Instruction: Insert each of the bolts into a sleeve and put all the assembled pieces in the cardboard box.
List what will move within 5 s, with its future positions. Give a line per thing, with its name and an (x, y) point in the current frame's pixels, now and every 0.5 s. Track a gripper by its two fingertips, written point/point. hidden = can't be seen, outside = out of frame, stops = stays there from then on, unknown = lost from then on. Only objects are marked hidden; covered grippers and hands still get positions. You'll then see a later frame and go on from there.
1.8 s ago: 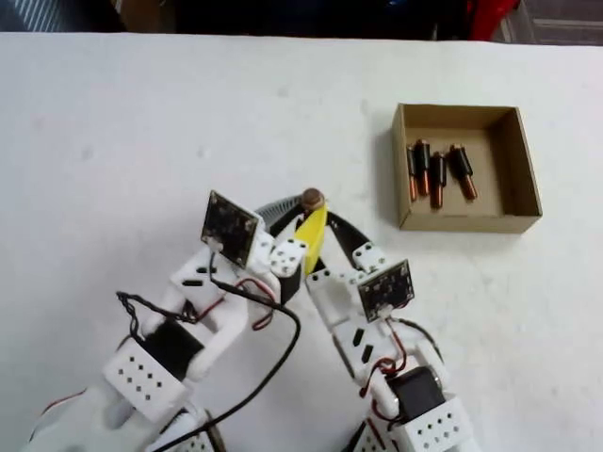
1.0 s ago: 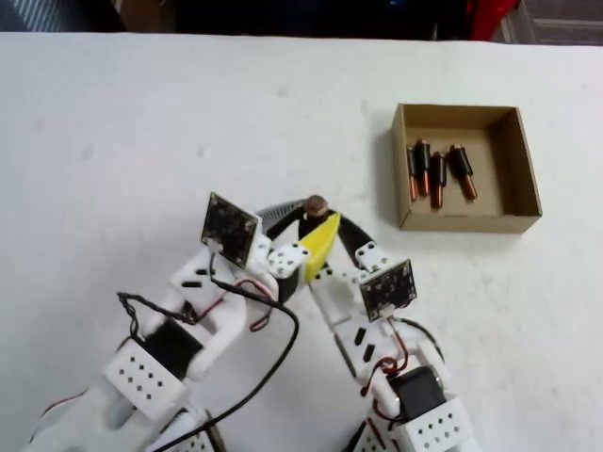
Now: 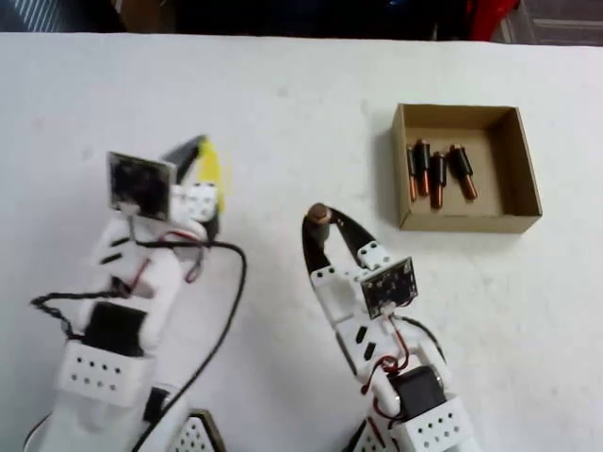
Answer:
copper bolt with black sleeve: (319, 226) (320, 229) (366, 223) hidden hidden hidden hidden hidden hidden hidden hidden
left gripper: (203, 136)/(207, 137) (144, 147)/(148, 148) (141, 184)/(146, 185) (144, 197)/(148, 197) (148, 203)/(152, 204) (152, 210)/(156, 211) (152, 210)/(156, 211) (152, 210)/(156, 211) (152, 210)/(156, 211) (153, 215)/(158, 216) (155, 225)/(160, 226)
right gripper: (306, 216)/(329, 208) (307, 218)/(330, 210) (354, 212)/(378, 208) (393, 190)/(416, 188) (430, 165)/(452, 165) (467, 139)/(488, 141) (483, 153)/(501, 156) (474, 160)/(490, 162) (471, 158)/(490, 160) (468, 135)/(493, 137) (455, 105)/(483, 105)

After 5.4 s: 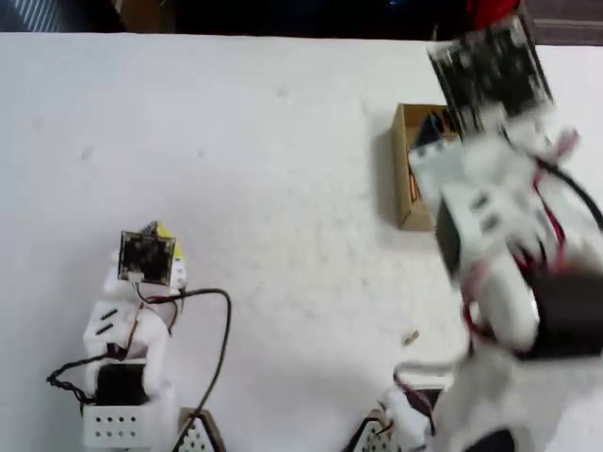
left gripper: (154, 221)/(159, 222) (156, 225)/(161, 226) (158, 269)/(163, 270) (144, 295)/(150, 295) (135, 299)/(140, 299) (137, 299)/(142, 299) (151, 299)/(156, 300) stops
right gripper: (433, 112)/(463, 105) (469, 186)/(489, 177) (443, 220)/(456, 217) (417, 250)/(426, 248) (405, 259)/(413, 257) (399, 257)/(408, 255) (398, 263)/(405, 261) (395, 275)/(402, 273) (393, 293)/(401, 291) (393, 307)/(401, 305) (399, 307)/(407, 306)

